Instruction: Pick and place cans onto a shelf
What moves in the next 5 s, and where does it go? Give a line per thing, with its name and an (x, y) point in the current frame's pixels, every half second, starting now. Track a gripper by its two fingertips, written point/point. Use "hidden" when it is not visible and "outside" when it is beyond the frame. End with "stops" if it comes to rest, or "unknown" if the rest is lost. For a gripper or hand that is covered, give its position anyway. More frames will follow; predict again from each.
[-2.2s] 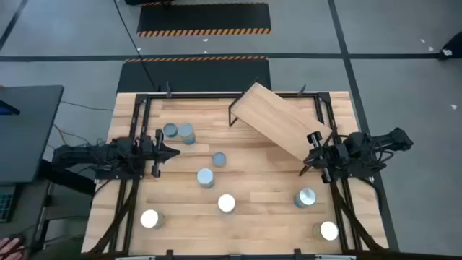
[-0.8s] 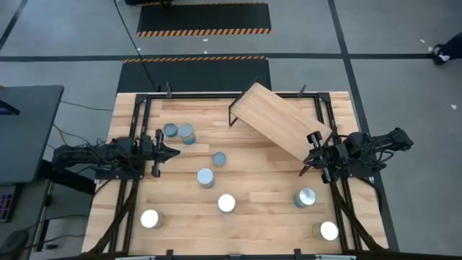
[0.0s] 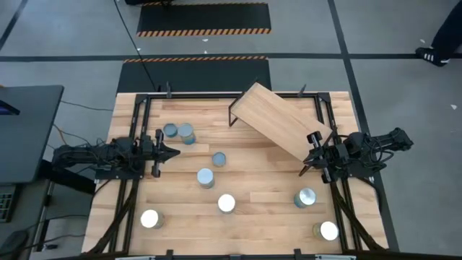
can with blue and yellow label: (305, 198) (305, 198) (305, 198) (305, 198) (305, 198) (305, 198) (305, 198) (305, 198) (299, 194) (277, 179) (289, 135)
robot's right gripper: (303, 162)/(303, 161) (303, 162)/(303, 161) (302, 155)/(302, 154) (291, 167)/(290, 165) (282, 204)/(278, 198) (306, 226)/(295, 208) (309, 210)/(304, 190) (310, 209)/(307, 190) (308, 207)/(307, 191) (281, 185)/(284, 168) (294, 137)/(301, 124)

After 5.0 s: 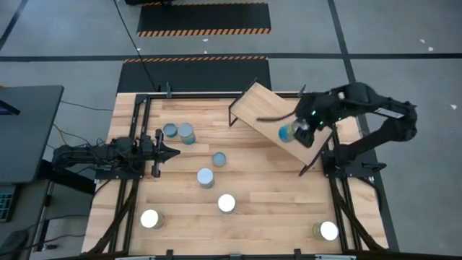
can with blue and yellow label: (290, 131) (298, 113) (292, 112) stops
robot's left gripper: (181, 152)/(181, 153) (181, 152)/(181, 153) (181, 152)/(181, 153) (181, 152)/(181, 153) (181, 152)/(181, 153) (181, 152)/(181, 153) (180, 152)/(180, 152) (173, 148)/(173, 148) (188, 130)/(189, 135) (185, 119)/(193, 134) (185, 118)/(191, 132)
robot's right gripper: (295, 135)/(303, 122) (298, 117)/(307, 105) (290, 114)/(300, 104) (284, 115)/(295, 106) (291, 108)/(302, 98) (292, 130)/(297, 115) (266, 171)/(264, 152) (256, 187)/(255, 167) (261, 176)/(261, 156) (266, 167)/(265, 148) (270, 168)/(269, 149)

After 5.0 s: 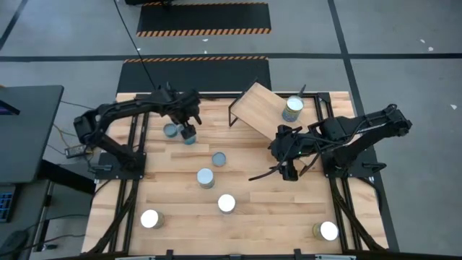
can with blue and yellow label: (186, 134) (188, 132) (189, 131) (191, 130) (191, 129) (191, 125) (197, 121) (211, 119) (225, 116) (241, 117) (248, 113)
robot's left gripper: (185, 118)/(191, 132) (185, 122)/(190, 135) (190, 123)/(195, 137) (188, 116)/(194, 130) (187, 115)/(190, 130) (188, 113)/(190, 127) (193, 114)/(197, 126) (191, 118)/(197, 130) (210, 105)/(219, 119) (237, 113)/(243, 129) (243, 103)/(246, 119)
robot's right gripper: (270, 168)/(269, 149) (269, 164)/(269, 146) (270, 164)/(271, 146) (271, 165)/(272, 147) (271, 167)/(272, 149) (272, 171)/(273, 153) (274, 171)/(274, 153) (278, 172)/(276, 154) (280, 166)/(278, 147) (291, 151)/(290, 132) (287, 146)/(288, 127)

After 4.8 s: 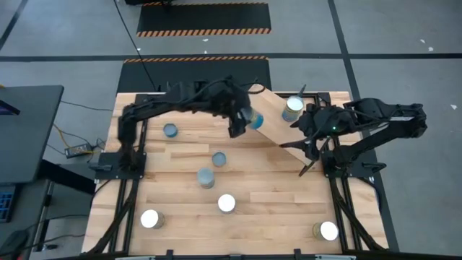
can with blue and yellow label: (252, 118) (243, 107) (253, 113) (249, 111) (244, 109) (243, 109) (243, 108) (243, 108) (243, 108) (258, 113) (263, 115)
robot's left gripper: (245, 104)/(249, 121) (240, 95)/(244, 109) (249, 101)/(252, 115) (242, 94)/(246, 108) (244, 96)/(249, 111) (246, 84)/(250, 100) (206, 77)/(211, 92) (205, 81)/(207, 91) (205, 81)/(207, 90) (202, 84)/(204, 94) (202, 84)/(204, 93)
robot's right gripper: (289, 146)/(290, 128) (282, 147)/(285, 128) (278, 148)/(280, 130) (276, 148)/(280, 130) (276, 145)/(280, 127) (270, 140)/(274, 121) (240, 119)/(245, 100) (237, 102)/(239, 97) (241, 103)/(241, 103) (258, 109)/(258, 109) (275, 118)/(275, 117)

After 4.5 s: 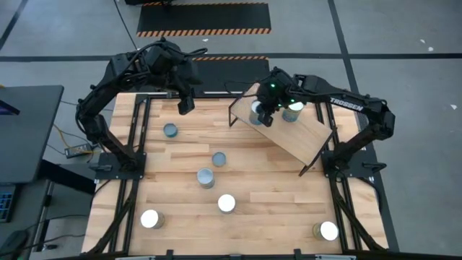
can with blue and yellow label: (258, 113) (263, 115) (268, 118) (271, 121) stops
robot's left gripper: (202, 84)/(204, 94) (202, 84)/(204, 93) (202, 84)/(205, 93) (203, 84)/(205, 93) (203, 84)/(205, 93) (207, 87)/(210, 96) (209, 94)/(211, 103) stops
robot's right gripper: (258, 109)/(258, 109) (275, 118)/(275, 117) (280, 115)/(280, 114) (274, 113)/(274, 113) (278, 117)/(278, 117) (276, 117)/(276, 116) (275, 116)/(275, 116) (296, 101)/(296, 101) (291, 104)/(291, 103) stops

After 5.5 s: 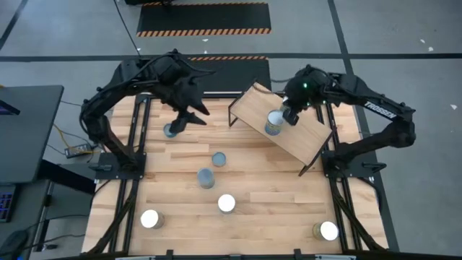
can with shiny silver lid: (227, 204) (227, 204) (227, 204) (227, 204) (226, 204) (226, 204) (225, 205) (225, 205) (224, 205) (230, 199) (257, 187)
robot's left gripper: (209, 115)/(206, 124) (203, 133)/(200, 142) (193, 160)/(191, 171) (185, 172)/(183, 184) (187, 167)/(186, 178) (188, 164)/(187, 176) (189, 161)/(188, 173) (189, 160)/(189, 171) (189, 158)/(189, 170) (191, 149)/(192, 160) (195, 123)/(196, 134)
robot's right gripper: (282, 105)/(282, 105) (262, 143)/(263, 143) (243, 199)/(243, 198) (228, 222)/(225, 207) (226, 216)/(220, 197) (227, 216)/(219, 198) (227, 212)/(218, 194) (232, 214)/(219, 199) (230, 213)/(218, 199) (232, 210)/(225, 194) (265, 187)/(267, 168)

